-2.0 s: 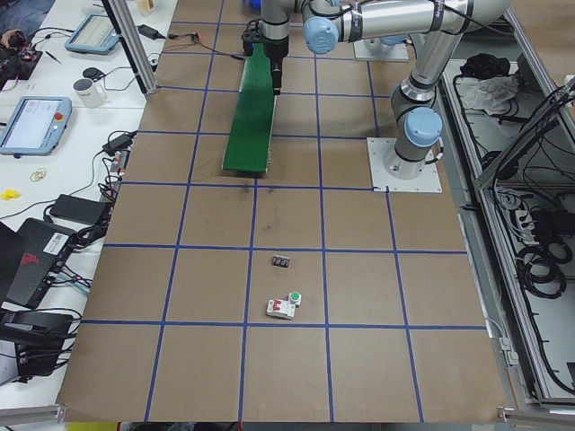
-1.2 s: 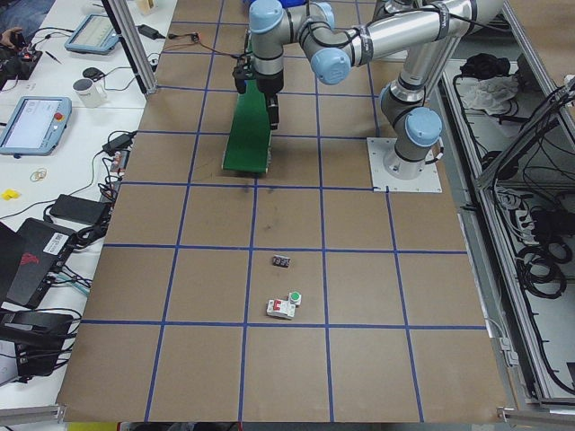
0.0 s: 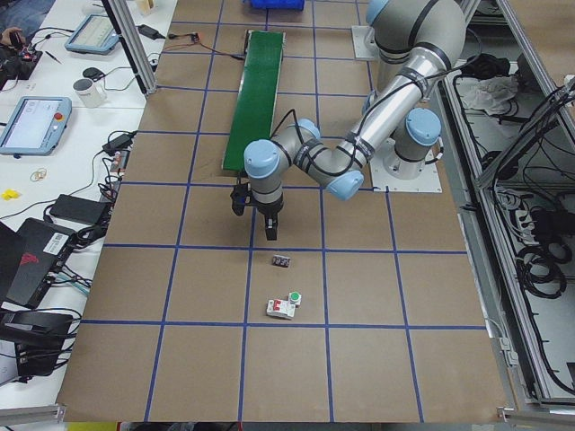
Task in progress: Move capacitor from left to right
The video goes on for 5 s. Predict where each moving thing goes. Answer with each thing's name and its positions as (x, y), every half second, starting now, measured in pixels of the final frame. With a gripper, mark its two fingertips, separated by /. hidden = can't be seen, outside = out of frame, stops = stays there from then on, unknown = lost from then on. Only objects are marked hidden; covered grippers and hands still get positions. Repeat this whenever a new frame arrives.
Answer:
dark cylindrical capacitor: (281, 261) (281, 261) (281, 261) (281, 261) (281, 261) (270, 231) (251, 177) (244, 154) (245, 153) (247, 151) (248, 144)
robot's left gripper: (279, 255)/(279, 230) (284, 268)/(286, 243) (287, 270)/(289, 245) (288, 269)/(290, 249) (289, 265)/(290, 256) (285, 243)/(286, 234) (254, 177)/(256, 169) (248, 153)/(250, 146) (251, 160)/(253, 153) (252, 157)/(254, 149) (260, 146)/(262, 126)
robot's right gripper: outside outside outside outside outside outside outside (275, 1)/outside (267, 12)/outside stops

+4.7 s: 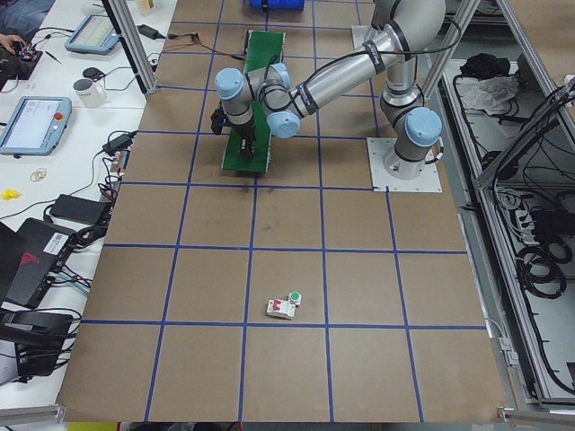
dark cylindrical capacitor: (247, 151) (249, 141) (250, 130) (252, 120) (253, 112) (255, 103) (256, 95) (257, 88) (258, 80) (260, 73) (260, 67)
robot's left gripper: (252, 157)/(255, 142) (266, 135)/(268, 115) (278, 118)/(279, 100) (279, 109)/(282, 92) stops
robot's right gripper: (266, 13)/(265, 1) (264, 17)/(263, 6) (261, 33)/(261, 23) (262, 37)/(262, 27) (263, 38)/(262, 28) (263, 39)/(262, 29) (263, 43)/(263, 33) stops

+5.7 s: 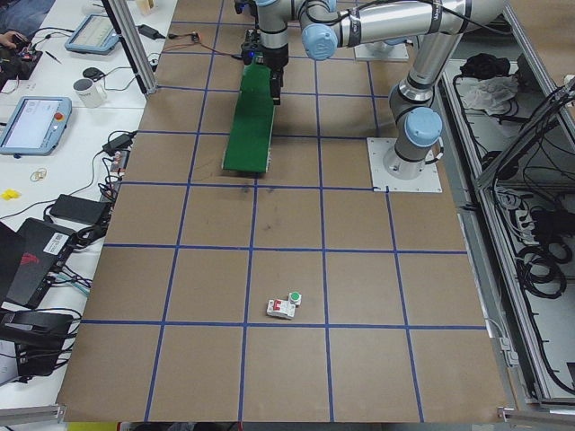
robot's right gripper: (261, 52)/(262, 42) (262, 53)/(263, 43) (266, 48)/(265, 41) (264, 39)/(263, 34) outside outside outside outside outside outside outside

